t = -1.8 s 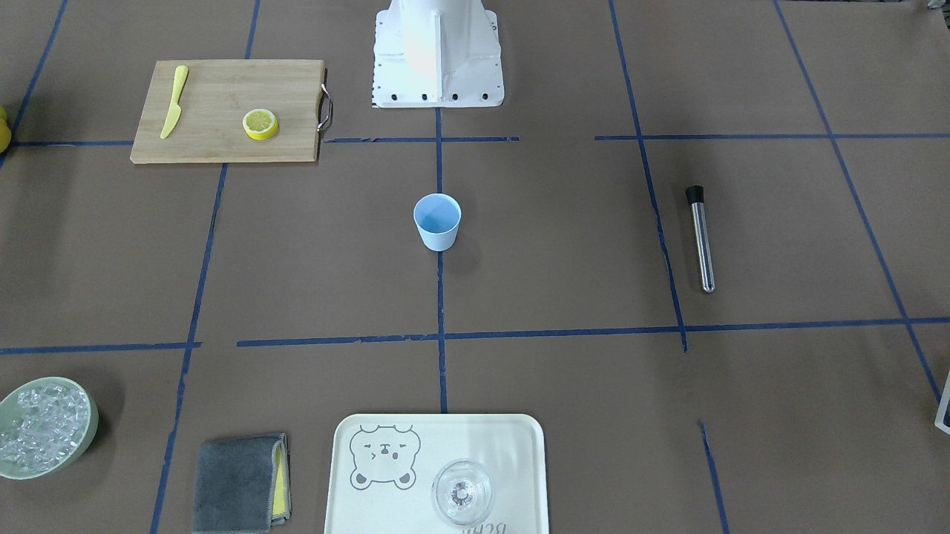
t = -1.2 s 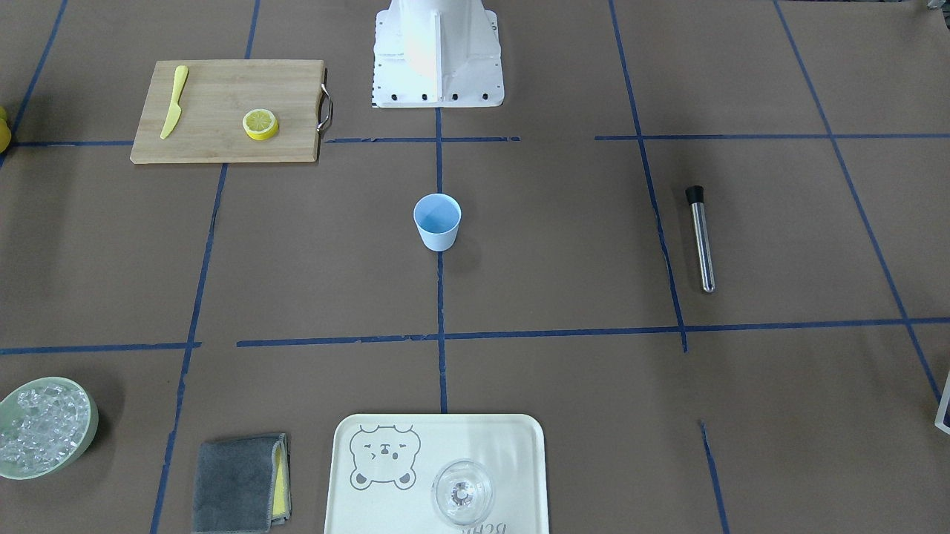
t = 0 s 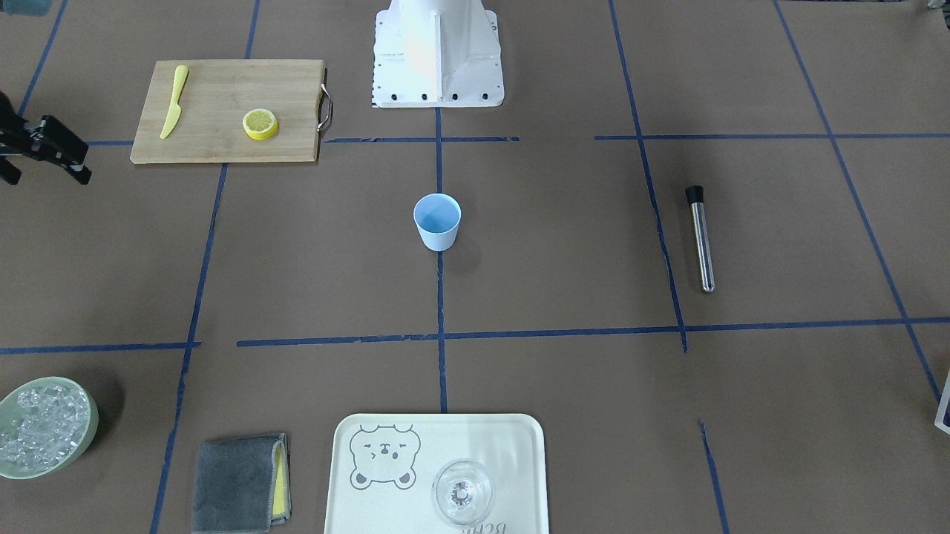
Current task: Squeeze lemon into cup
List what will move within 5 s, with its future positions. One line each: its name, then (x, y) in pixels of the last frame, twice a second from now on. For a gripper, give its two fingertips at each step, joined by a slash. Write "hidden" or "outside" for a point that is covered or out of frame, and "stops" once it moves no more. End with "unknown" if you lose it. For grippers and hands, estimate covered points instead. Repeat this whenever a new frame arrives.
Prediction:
robot's right gripper: (78, 182)/(11, 182) (191, 150)/(130, 150) (249, 132)/(194, 132) (272, 124)/(220, 123) (269, 126)/(220, 126) (278, 122)/(230, 122) (275, 127)/(228, 126) (279, 124)/(233, 123) (277, 125)/(239, 125) (274, 127)/(242, 126) (271, 122)/(248, 122)

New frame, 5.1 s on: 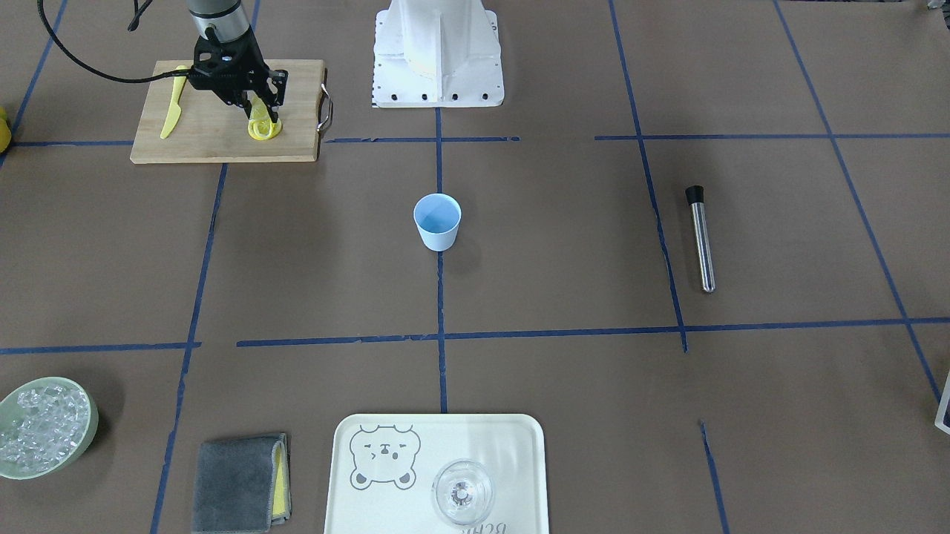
lemon slice: (260, 117) (258, 112) (257, 108) (299, 120) (353, 137) (421, 178) (457, 206) (446, 208) (436, 209) stops
robot's right gripper: (269, 121)/(249, 121) (268, 115)/(247, 115) (270, 109)/(248, 110) (273, 119)/(251, 119) (363, 139)/(339, 136) (443, 186)/(419, 183) (467, 213)/(444, 208) (453, 213)/(429, 207) (446, 215)/(421, 208) (449, 214)/(414, 205) (457, 211)/(406, 197)

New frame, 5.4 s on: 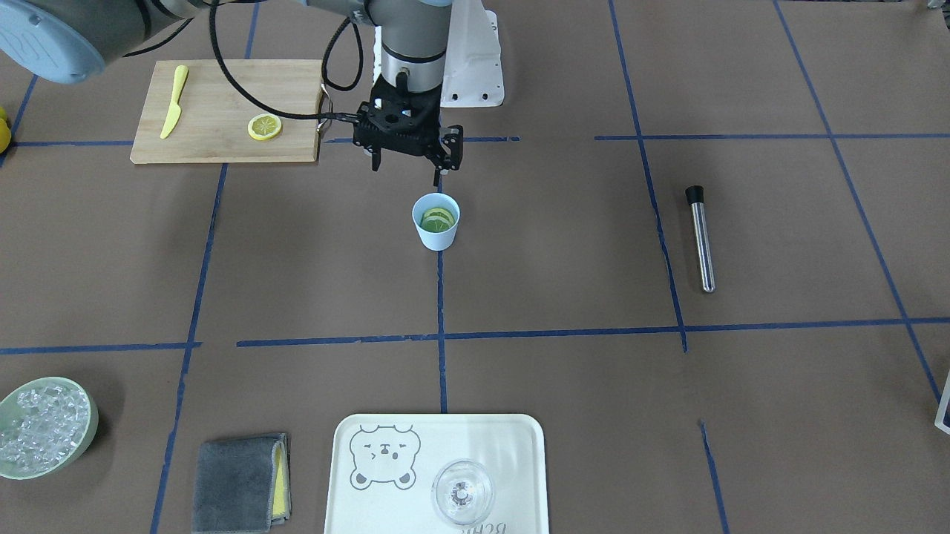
robot's left gripper: outside outside/(888, 207) (789, 229)/(735, 219) (744, 233)/(694, 224) (727, 250)/(681, 242) (727, 250)/(682, 242) (722, 250)/(685, 243) (710, 248)/(688, 246) (704, 247)/(692, 246) (715, 248)/(680, 244) (715, 249)/(680, 246)
robot's right gripper: (431, 185)/(375, 171) (327, 172)/(263, 164) (206, 180)/(132, 176) (105, 173)/(24, 175) (78, 171)/outside stops

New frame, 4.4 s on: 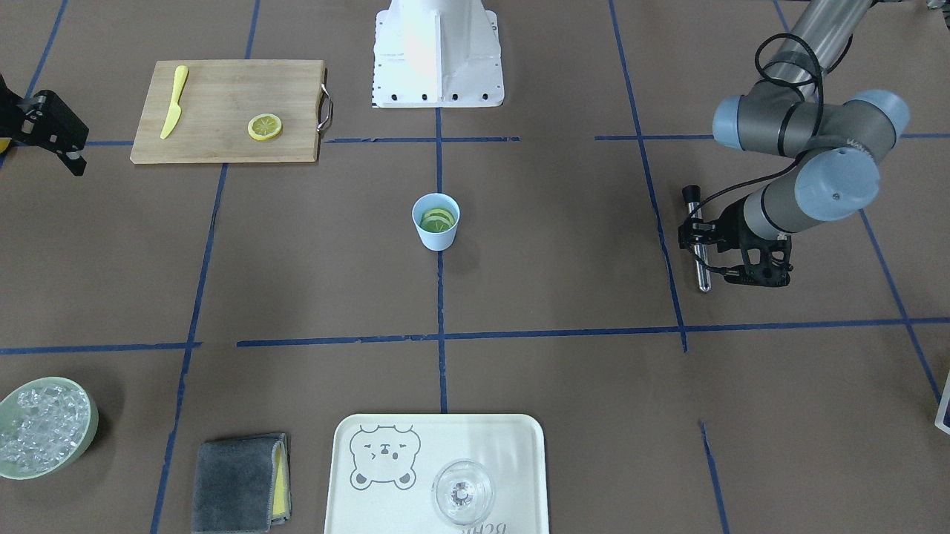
steel muddler with black tip: (698, 237) (698, 237) (698, 237) (698, 237) (698, 237) (689, 241) (680, 244) (665, 245) (597, 220) (530, 194) (465, 171)
robot's left gripper: (715, 248)/(681, 244) (715, 249)/(680, 245) (714, 250)/(680, 246) (716, 254)/(683, 250) (705, 253)/(691, 252) (711, 250)/(696, 248) (730, 281)/(711, 278) (680, 276)/(659, 270) (590, 241)/(570, 230) (522, 206)/(503, 192) (478, 175)/(458, 163)
robot's right gripper: (73, 172)/outside (73, 173)/outside (73, 173)/outside (72, 173)/outside (73, 173)/outside (72, 173)/outside (74, 171)/outside (67, 172)/outside outside outside outside

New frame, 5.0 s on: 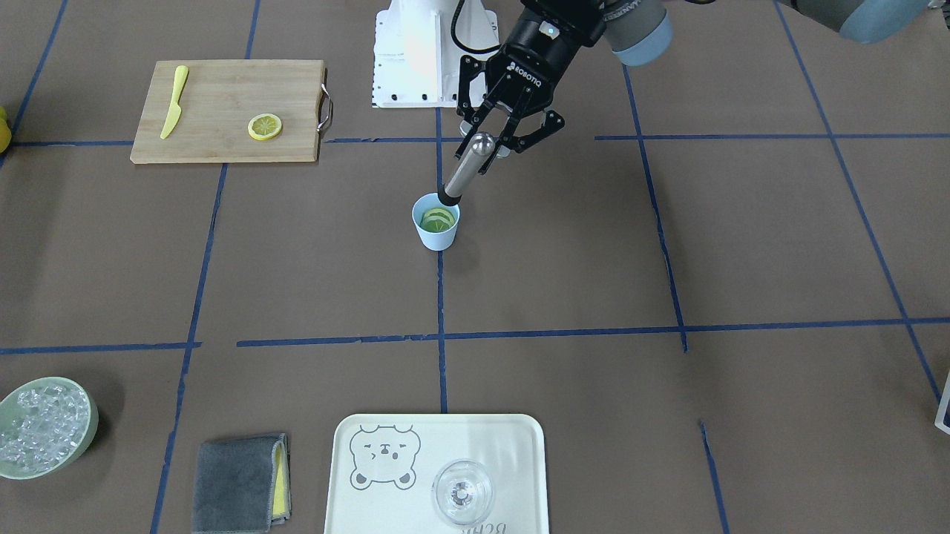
steel muddler with black tip: (466, 171) (454, 175) (441, 179) (435, 188) (434, 201) (431, 200) (427, 189) (422, 178) (440, 180) (480, 195) (609, 255)
robot's left gripper: (478, 176)/(459, 164) (469, 176)/(450, 168) (443, 180)/(425, 172) (439, 189)/(422, 181) (438, 202)/(421, 195) (439, 204)/(423, 198) (436, 202)/(421, 195) (429, 186)/(413, 178) (433, 166)/(415, 156) (488, 204)/(468, 193) (623, 264)/(604, 253)

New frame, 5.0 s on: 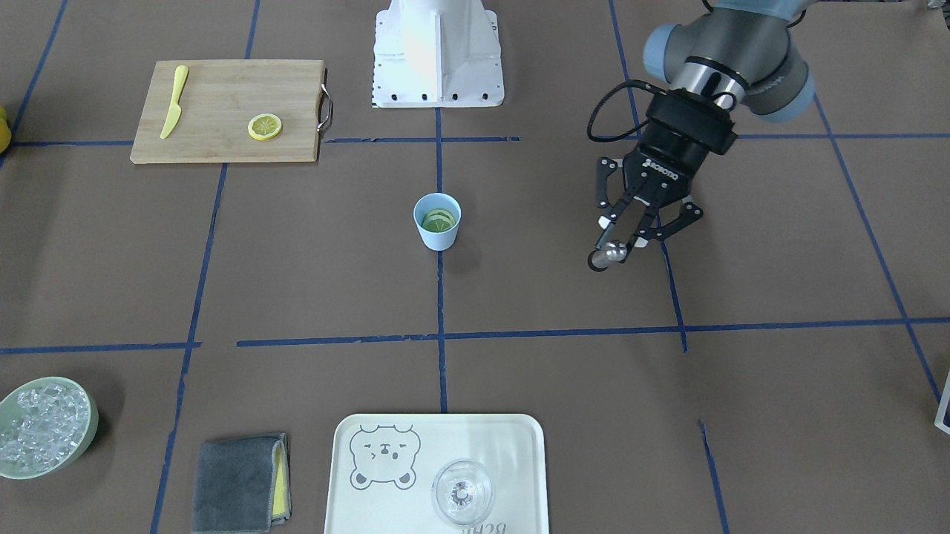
steel muddler with black tip: (606, 257) (663, 224) (711, 204) (735, 210) (738, 224) (740, 238) stops
robot's left gripper: (616, 263)/(597, 253) (697, 239)/(680, 230) (720, 208)/(704, 203) (751, 228)/(736, 228) (757, 251)/(742, 253) (752, 255)/(737, 257) (766, 253)/(725, 257) (785, 268)/(730, 271) (923, 292)/(855, 286) outside/(946, 224) outside

